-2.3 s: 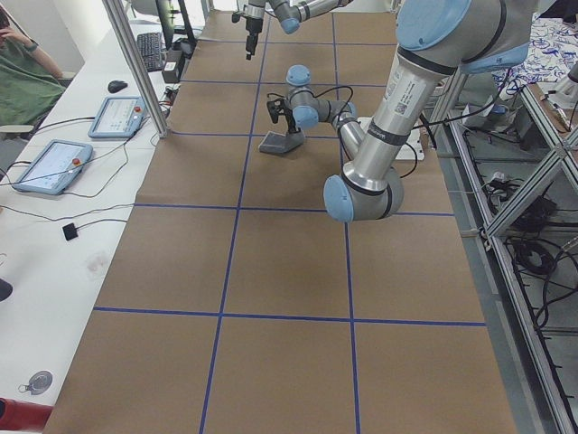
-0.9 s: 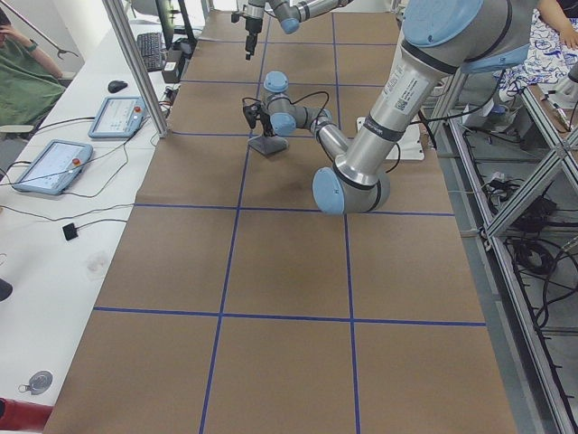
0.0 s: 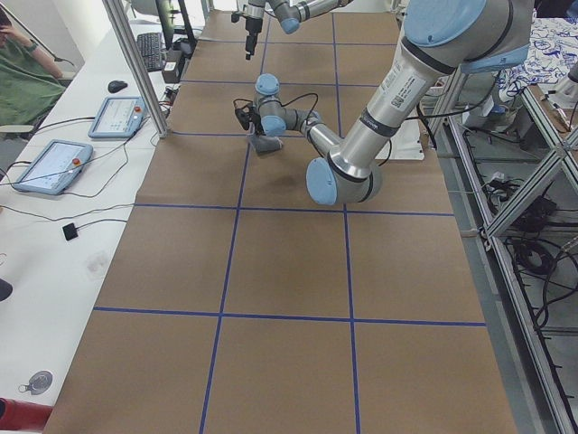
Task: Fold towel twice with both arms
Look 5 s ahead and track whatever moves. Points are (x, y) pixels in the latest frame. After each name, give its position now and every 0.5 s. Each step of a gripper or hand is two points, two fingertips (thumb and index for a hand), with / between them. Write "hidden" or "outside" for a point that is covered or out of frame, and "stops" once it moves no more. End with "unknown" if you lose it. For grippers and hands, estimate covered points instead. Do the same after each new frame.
robot's left gripper: (259, 132)/(258, 132) (254, 135)/(254, 134) (255, 136)/(249, 128) (248, 128)/(236, 112) (239, 135)/(227, 118) (226, 168)/(218, 148) (219, 178)/(212, 157) stops
robot's right gripper: (250, 61)/(254, 57) (250, 61)/(254, 56) (250, 61)/(254, 57) (251, 61)/(254, 57) (253, 70)/(257, 66) (257, 86)/(262, 83) (266, 112)/(269, 110) (265, 131)/(265, 131) (257, 139)/(257, 139) (243, 135)/(243, 135) (233, 126)/(233, 126)

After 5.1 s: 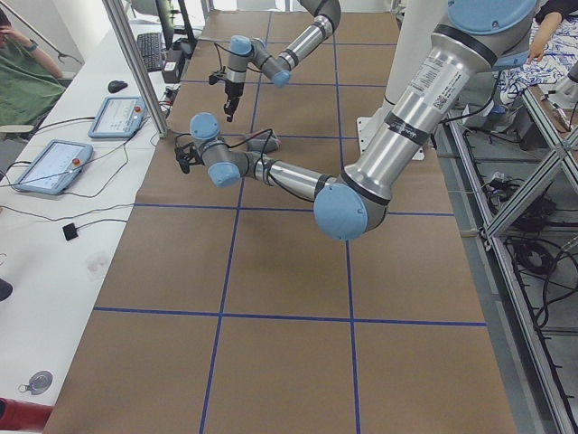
grey towel: (265, 143) (265, 143) (265, 143) (265, 143) (265, 143) (265, 143) (263, 139) (262, 134) stops
robot's left gripper: (217, 180)/(209, 159) (217, 180)/(209, 159) (217, 180)/(209, 159) (217, 180)/(209, 159) (217, 180)/(210, 159) (217, 181)/(210, 160) (218, 181)/(210, 160) (218, 181)/(210, 160) (218, 180)/(210, 159) (210, 181)/(206, 159) (178, 220)/(184, 196)
robot's right gripper: (230, 121)/(230, 121) (244, 123)/(246, 122) (255, 131)/(258, 125) (262, 136)/(264, 132) (266, 138)/(267, 134) (265, 134)/(265, 134) (263, 130)/(263, 130) (266, 121)/(267, 121) (257, 108)/(259, 105) (240, 78)/(246, 74) (240, 45)/(240, 38)

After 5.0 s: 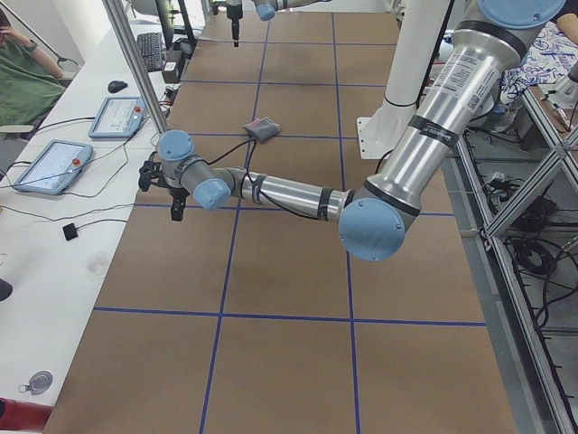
hand on the right: (2, 29)/(0, 33) (2, 29)/(0, 33) (2, 29)/(0, 33) (10, 25)/(11, 24) (20, 20)/(23, 13) (27, 16)/(31, 6) (16, 19)/(8, 23) stops
hand on the left: outside outside outside outside outside outside (18, 66)/(28, 75) (23, 116)/(24, 123) (19, 143)/(18, 152) (8, 140)/(13, 153) outside
robot's left gripper: (177, 221)/(184, 197) (155, 258)/(173, 233) (188, 296)/(207, 269) (216, 310)/(233, 281) (252, 306)/(265, 277) (259, 312)/(271, 282) stops
robot's right gripper: (240, 45)/(240, 37) (253, 14)/(250, 5) (270, 10)/(268, 1) (285, 14)/(283, 6) (289, 13)/(288, 5) (289, 14)/(289, 7) (290, 15)/(289, 8) (291, 13)/(291, 6) (294, 5)/outside stops

